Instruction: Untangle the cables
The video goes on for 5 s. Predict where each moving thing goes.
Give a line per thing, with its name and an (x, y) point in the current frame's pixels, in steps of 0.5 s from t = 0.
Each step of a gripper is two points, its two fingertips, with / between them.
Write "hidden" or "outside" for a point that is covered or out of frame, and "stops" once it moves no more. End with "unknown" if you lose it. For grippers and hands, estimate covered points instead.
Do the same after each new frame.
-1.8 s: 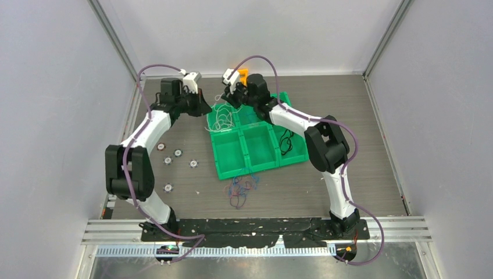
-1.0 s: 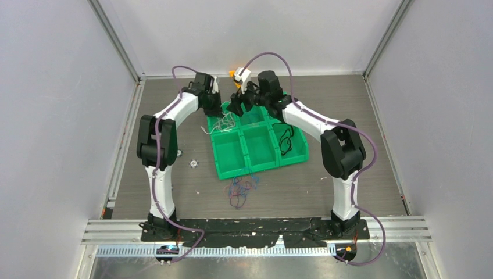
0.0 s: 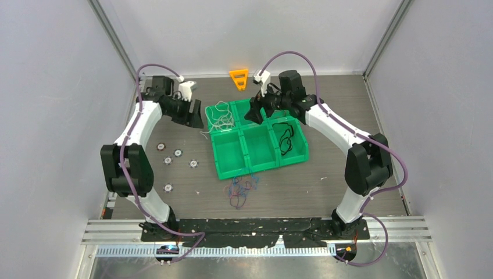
robot's left gripper: (191, 122)/(204, 126) (200, 124)/(203, 132) (207, 134)/(207, 135) (222, 113)/(222, 114) (218, 114)/(221, 123) (216, 88)/(227, 96) (215, 103)/(220, 105) (218, 118)/(218, 118) (210, 106)/(226, 113) (213, 138)/(227, 153) (194, 109)/(208, 110)
robot's right gripper: (245, 117)/(254, 104) (250, 119)/(258, 106) (252, 119)/(261, 107) (253, 118)/(262, 107) (256, 117)/(265, 106) (256, 119)/(265, 108) (258, 121)/(267, 110) (260, 121)/(269, 110) (263, 129)/(271, 118) (279, 146)/(286, 131) (286, 160)/(294, 144)

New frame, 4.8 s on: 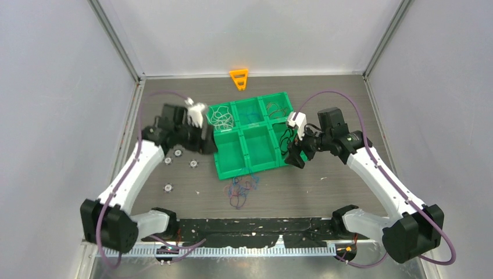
blue cable: (243, 186) (243, 186) (243, 186) (244, 185) (249, 181) (262, 160) (251, 108) (258, 74) (264, 71) (255, 92) (251, 106)
thin pinkish-red cable: (239, 190) (239, 190) (239, 190) (239, 190) (245, 190) (260, 184) (259, 178) (260, 181) (261, 188) stops
dark purple cable: (240, 193) (240, 193) (240, 193) (240, 192) (246, 190) (261, 184) (262, 181) (265, 185) (267, 190) stops
robot's left gripper: (204, 146)/(218, 150) (200, 107)/(210, 106) (223, 158)/(231, 169) (235, 172)/(240, 180) (255, 164)/(255, 164) (269, 139)/(269, 140) (264, 95)/(264, 96) (240, 52)/(241, 53) (258, 42)/(258, 42) (254, 78)/(254, 79) (245, 89)/(246, 89)
robot's right gripper: (285, 161)/(293, 145) (285, 159)/(294, 144) (285, 163)/(293, 147) (286, 163)/(295, 148) (285, 160)/(295, 142) (269, 166)/(274, 142) (259, 171)/(260, 168) (276, 182)/(276, 177) (281, 190)/(283, 169) (288, 164)/(299, 142) (294, 157)/(308, 136)

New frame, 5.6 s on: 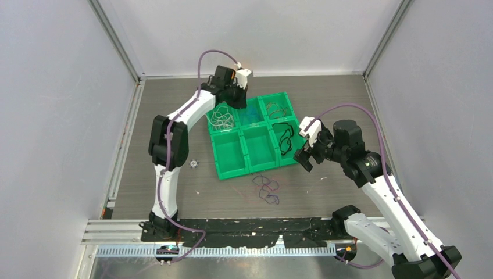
thin pinkish-red cable: (260, 188) (260, 188) (260, 188) (259, 187) (252, 185) (261, 184) (252, 196) (249, 195) (247, 190) (249, 187) (257, 164)
dark purple cable: (267, 190) (267, 190) (267, 190) (265, 191) (252, 185) (261, 185) (255, 197) (252, 199) (250, 196) (248, 198) (254, 192)
robot's left gripper: (247, 106)/(247, 106) (244, 97)/(256, 103) (215, 103)/(231, 123) (207, 127)/(223, 146) (219, 146)/(227, 169) (251, 165)/(250, 188) (247, 189)/(247, 190) (232, 189)/(232, 189) (245, 179)/(245, 180) (244, 179)/(244, 181) (229, 188)/(229, 195)
robot's right gripper: (294, 157)/(307, 137) (293, 166)/(303, 145) (277, 188)/(279, 167) (265, 187)/(265, 184) (264, 170)/(264, 169) (265, 169)/(265, 168) (272, 151)/(272, 150) (281, 143)/(284, 133) (257, 182)/(258, 160) (247, 169)/(247, 169) (259, 129)/(260, 128)

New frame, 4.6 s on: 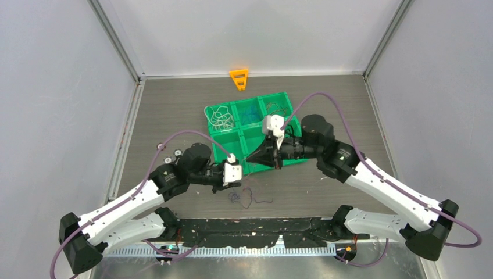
thin pinkish-red cable: (249, 186) (259, 158) (260, 139) (260, 127) (257, 133) (256, 138) (260, 133) (262, 133) (259, 138) (258, 141) (259, 146)
dark purple cable: (247, 198) (256, 190) (269, 182) (270, 183) (272, 185) stops
robot's left gripper: (241, 181)/(241, 185) (227, 187)/(227, 194) (233, 165)/(239, 191) (247, 137)/(257, 163) (235, 139)/(247, 163) (211, 147)/(227, 164) (209, 146)/(226, 163) (209, 146)/(226, 162) (209, 147)/(226, 162) (213, 149)/(228, 165) (233, 155)/(240, 178)
robot's right gripper: (246, 159)/(247, 158) (263, 119)/(263, 118) (265, 104)/(266, 103) (273, 88)/(273, 87) (260, 96)/(261, 95) (259, 105)/(259, 104) (266, 97)/(267, 96) (264, 101)/(264, 100) (261, 132)/(261, 131) (260, 146)/(262, 144) (263, 147)/(270, 130)

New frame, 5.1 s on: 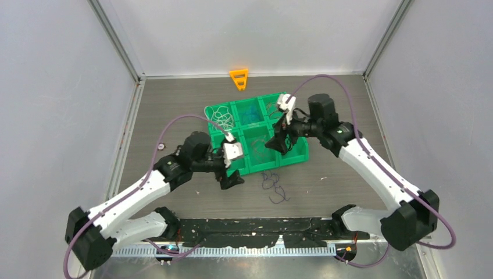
dark purple cable: (274, 187) (274, 187) (274, 188) (271, 160) (250, 148) (238, 150) (234, 143) (230, 133) (223, 141) (217, 149) (218, 142)
robot's left gripper: (239, 159)/(244, 181) (255, 176)/(263, 188) (267, 179)/(268, 180) (278, 168)/(278, 169) (244, 144)/(244, 144) (233, 143)/(234, 144) (227, 142)/(227, 143) (221, 123)/(221, 123) (219, 128)/(219, 128) (218, 135)/(219, 135) (216, 116)/(216, 117)
robot's right gripper: (266, 144)/(274, 127) (300, 144)/(316, 130) (304, 149)/(319, 134) (309, 146)/(327, 132) (308, 145)/(325, 131) (306, 147)/(322, 132) stops

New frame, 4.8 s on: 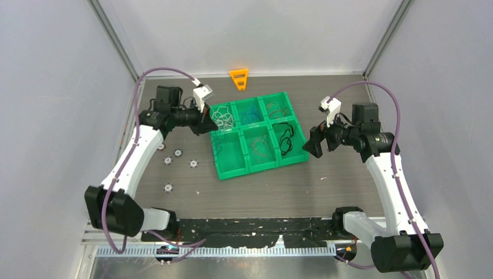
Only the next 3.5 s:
dark purple cable: (216, 145) (219, 139) (212, 138) (189, 145) (209, 139) (221, 142) (227, 152) (229, 154)
robot's left gripper: (218, 127)/(218, 127) (218, 117)/(219, 118) (211, 123)/(211, 123) (184, 141)/(184, 141) (205, 119)/(206, 120) (218, 121)/(219, 122) (218, 147)/(222, 151) (178, 100)/(198, 111)
robot's right gripper: (304, 147)/(319, 133) (303, 147)/(318, 134) (303, 147)/(318, 134) (303, 147)/(318, 133) (303, 147)/(317, 134) (302, 146)/(317, 133) (302, 145)/(317, 133) (313, 134)/(329, 124)

